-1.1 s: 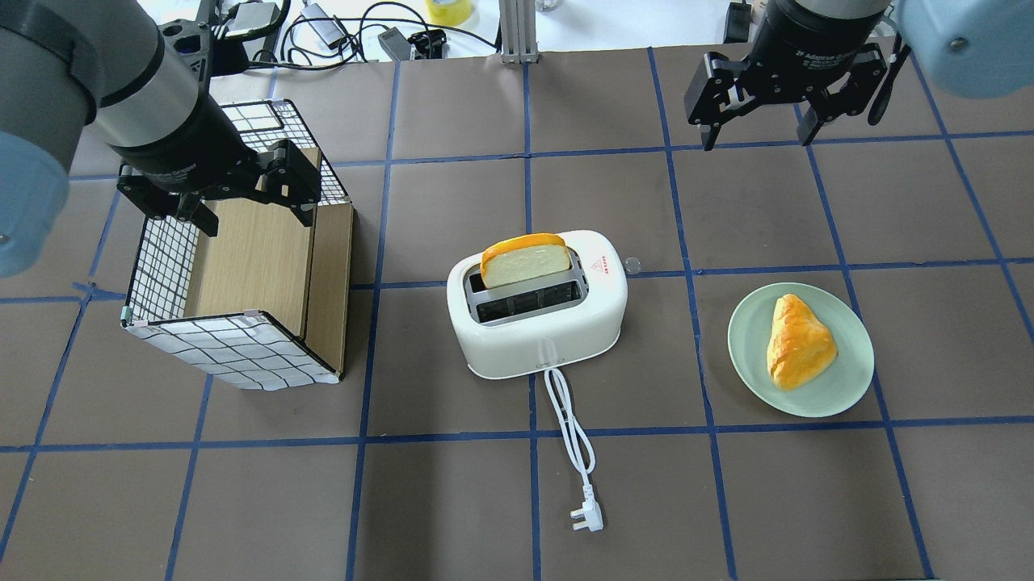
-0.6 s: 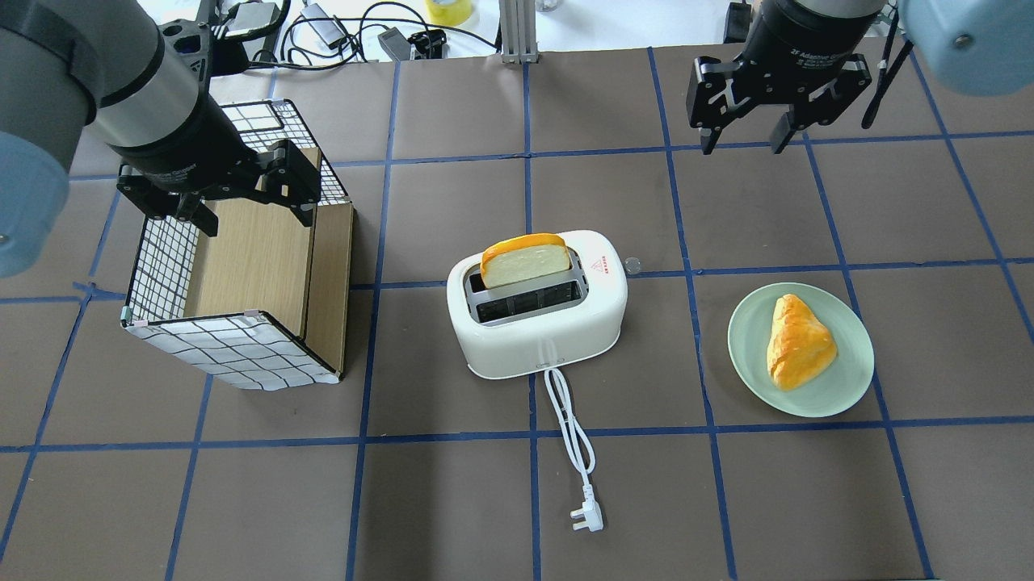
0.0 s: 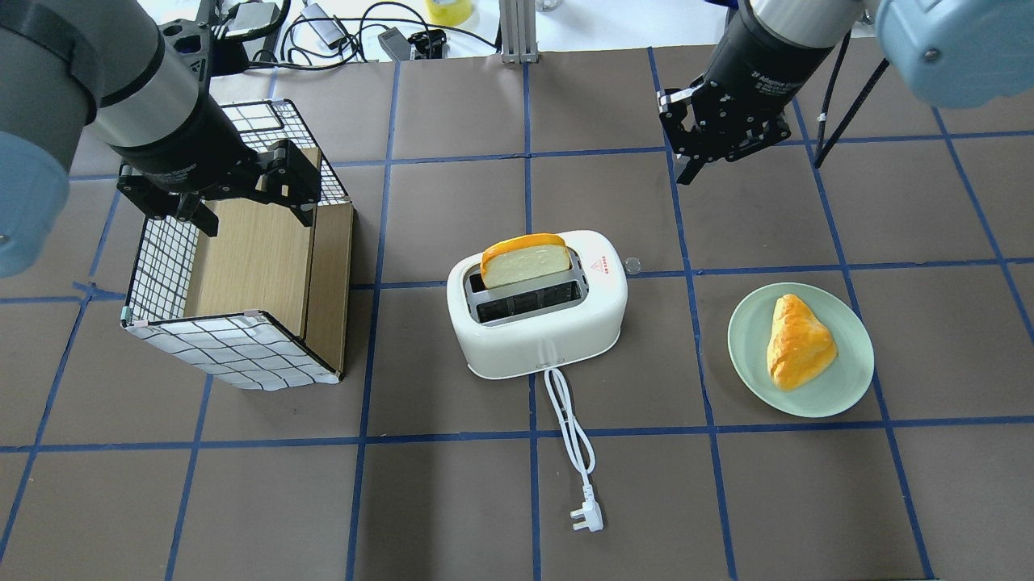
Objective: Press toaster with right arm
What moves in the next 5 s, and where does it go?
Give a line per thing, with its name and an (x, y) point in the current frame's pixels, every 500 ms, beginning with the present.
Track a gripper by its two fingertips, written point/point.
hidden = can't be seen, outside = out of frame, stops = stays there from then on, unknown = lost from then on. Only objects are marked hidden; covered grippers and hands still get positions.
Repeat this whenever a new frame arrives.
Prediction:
robot's right gripper: (683, 178)/(683, 178) (658, 208)/(658, 208) (644, 233)/(644, 233) (633, 252)/(633, 252) (630, 255)/(630, 255) (628, 258)/(628, 258) (627, 262)/(627, 262) (626, 264)/(626, 264) (626, 269)/(626, 269) (626, 273)/(626, 273) (638, 257)/(638, 257)

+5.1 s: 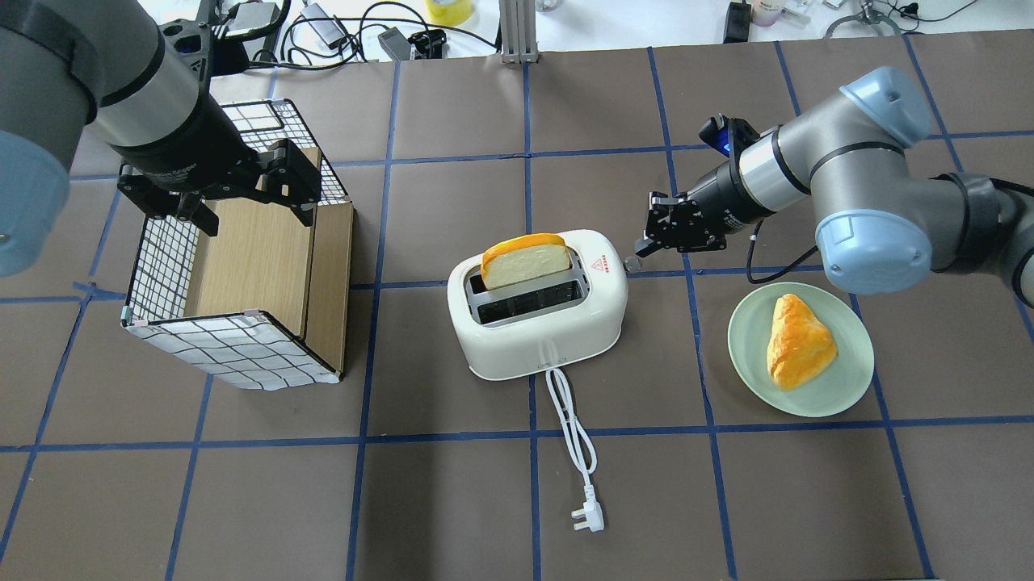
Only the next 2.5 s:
robot's right gripper: (640, 253)/(640, 253) (673, 232)/(673, 232) (739, 189)/(739, 189) (768, 166)/(770, 166) (735, 145)/(782, 146) (716, 136)/(806, 137)

